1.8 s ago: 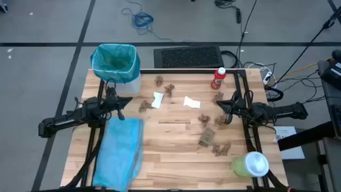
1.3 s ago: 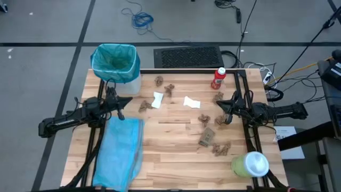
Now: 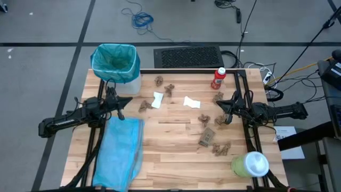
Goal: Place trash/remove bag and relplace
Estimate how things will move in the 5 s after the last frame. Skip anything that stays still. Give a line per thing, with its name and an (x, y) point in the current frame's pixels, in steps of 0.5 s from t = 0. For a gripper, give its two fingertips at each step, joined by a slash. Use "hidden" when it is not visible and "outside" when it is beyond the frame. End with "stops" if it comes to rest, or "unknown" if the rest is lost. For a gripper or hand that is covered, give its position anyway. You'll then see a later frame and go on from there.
crumpled brown paper: (145, 106) (145, 106) (145, 106) (145, 106) (145, 106) (146, 106) (156, 105) (154, 92) (140, 73) (127, 61) hidden
robot's left gripper: (134, 99)/(134, 99) (133, 100)/(133, 100) (137, 105)/(137, 108) (137, 106)/(139, 109) (139, 105)/(142, 108) (141, 102)/(144, 105) (154, 104)/(154, 104) (163, 99)/(163, 99) (135, 67)/(135, 67) (124, 58)/(124, 58) (126, 59)/(126, 59)

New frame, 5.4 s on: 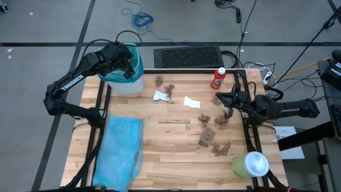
crumpled brown paper: (169, 90) (169, 90) (169, 90) (169, 90) hidden hidden hidden hidden (199, 115) stops
robot's left gripper: (125, 57)/(127, 60) (132, 58)/(133, 59) (134, 60)/(134, 60) (137, 63)/(137, 63) (137, 63)/(137, 63) (143, 72)/(143, 72) (149, 83)/(149, 83) (158, 87)/(158, 87) (159, 81)/(159, 83) stops
robot's right gripper: (214, 93)/(214, 93) (190, 87)/(193, 82) (174, 89)/(177, 82) (168, 89)/(171, 83) (168, 87)/(170, 84) (178, 95)/(178, 95) (195, 103)/(195, 103) (204, 107)/(204, 107) (201, 107)/(204, 103) (198, 107)/(202, 101) (197, 106)/(200, 101)

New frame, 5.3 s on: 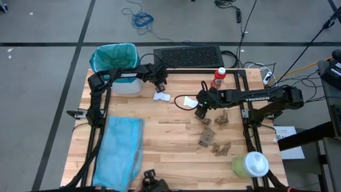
robot's left gripper: (161, 80)/(161, 81) (166, 72)/(166, 72) (139, 48)/(139, 48) (123, 48)/(123, 48) (122, 47)/(125, 50) (138, 58)/(140, 63) (153, 85)/(153, 90) (157, 92)/(157, 96) (153, 79)/(153, 81) (146, 76)/(146, 77) (134, 67)/(135, 69)
robot's right gripper: (196, 106)/(200, 101) (196, 106)/(200, 100) (196, 106)/(199, 100) (195, 106)/(199, 100) (195, 106)/(199, 100) (195, 106)/(198, 100) (195, 106)/(198, 100) (189, 105)/(192, 99) (173, 106)/(174, 99) (166, 103)/(167, 97) (165, 99)/(165, 99)

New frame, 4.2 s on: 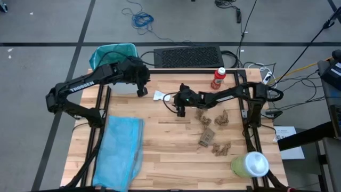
white paper scrap: (161, 96) (161, 97) (161, 98) (163, 99) (166, 102) (166, 104) (166, 104) (166, 104) (166, 103) (166, 103) (167, 95)
robot's left gripper: (149, 79)/(150, 81) (140, 70)/(141, 72) (134, 66)/(134, 68) (135, 66)/(136, 68) (136, 66)/(137, 68) (136, 66)/(137, 68) (136, 67)/(136, 68) (136, 67)/(136, 69) (137, 64)/(138, 66) (124, 57)/(125, 58) (129, 63)/(129, 63)
robot's right gripper: (172, 104)/(172, 97) (165, 103)/(166, 98) (166, 99)/(166, 99) (167, 103)/(167, 103) (170, 107)/(171, 102) (169, 110)/(169, 101) (173, 114)/(173, 106) (172, 110)/(172, 104) (171, 109)/(171, 109) (170, 106)/(170, 106) (174, 97)/(174, 97)

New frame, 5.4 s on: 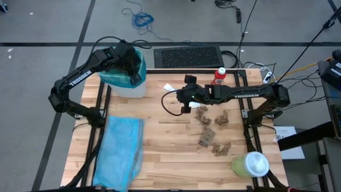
white bin with teal liner: (123, 73) (133, 76) (144, 79) (148, 81) stops
white paper scrap: (170, 89) (173, 87) (181, 77) (178, 72) (165, 74) (155, 80) hidden hidden hidden hidden hidden
robot's left gripper: (139, 71)/(139, 71) (150, 77)/(150, 77) (166, 78)/(166, 78) (166, 70)/(166, 70) (143, 52)/(143, 52) (140, 62)/(140, 62) (138, 62)/(138, 62) (137, 63)/(137, 63) (138, 65)/(138, 65) stops
robot's right gripper: (177, 92)/(177, 92) (180, 93)/(180, 93) (193, 82)/(193, 82) (191, 77)/(191, 77) (170, 70)/(170, 70) (160, 72)/(160, 71) (178, 85)/(179, 78) (198, 109)/(200, 103) (198, 111)/(201, 107) (197, 110)/(198, 108) (185, 109)/(185, 109)

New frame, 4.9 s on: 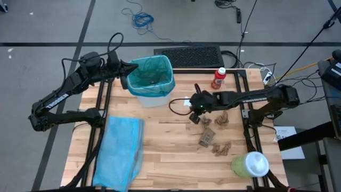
crumpled brown paper: hidden (172, 86) (158, 71) (157, 79) (157, 82) stops
robot's left gripper: (138, 66)/(138, 66) (139, 66)/(139, 66) (143, 67)/(143, 67) (144, 69)/(144, 69) stops
robot's right gripper: (189, 109)/(189, 109) (169, 79)/(169, 79) (154, 67)/(155, 66) (160, 68)/(162, 60) (181, 94)/(182, 86) (193, 109)/(195, 102) (200, 109)/(201, 102) (199, 110)/(200, 103) (199, 106)/(200, 102) (199, 106)/(199, 106) (192, 110)/(192, 110)

